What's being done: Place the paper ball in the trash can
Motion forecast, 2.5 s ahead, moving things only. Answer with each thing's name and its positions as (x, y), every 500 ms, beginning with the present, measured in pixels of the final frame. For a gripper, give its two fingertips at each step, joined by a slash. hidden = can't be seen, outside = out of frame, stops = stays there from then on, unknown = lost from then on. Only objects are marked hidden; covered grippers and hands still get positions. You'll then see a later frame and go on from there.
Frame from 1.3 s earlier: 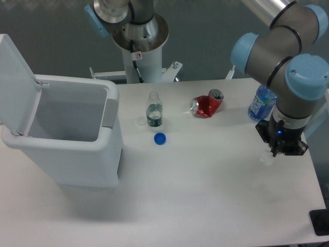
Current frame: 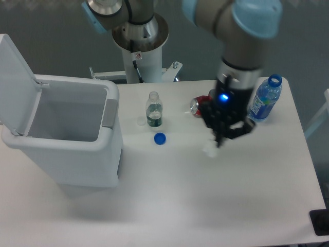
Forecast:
white crumpled paper ball: (211, 149) (130, 127) (85, 129) hidden hidden hidden
gripper: (218, 145)/(218, 145) (133, 125)/(133, 125) (77, 103)/(74, 100) (83, 106)/(55, 86) (171, 112)/(140, 97) (248, 131)/(218, 116)

